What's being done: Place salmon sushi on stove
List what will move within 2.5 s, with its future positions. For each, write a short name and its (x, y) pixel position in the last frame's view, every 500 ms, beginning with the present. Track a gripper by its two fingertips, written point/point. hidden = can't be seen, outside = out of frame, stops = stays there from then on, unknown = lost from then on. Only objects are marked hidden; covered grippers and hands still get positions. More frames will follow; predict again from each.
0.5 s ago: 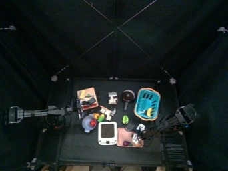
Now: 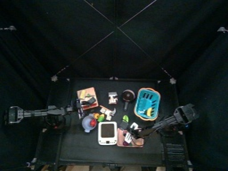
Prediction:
salmon sushi: (125, 132) (117, 131) (109, 131) (105, 130) stops
robot's right gripper: (125, 136)/(128, 130) (112, 134)/(115, 128) (106, 133)/(108, 127) (104, 133)/(107, 126) stops

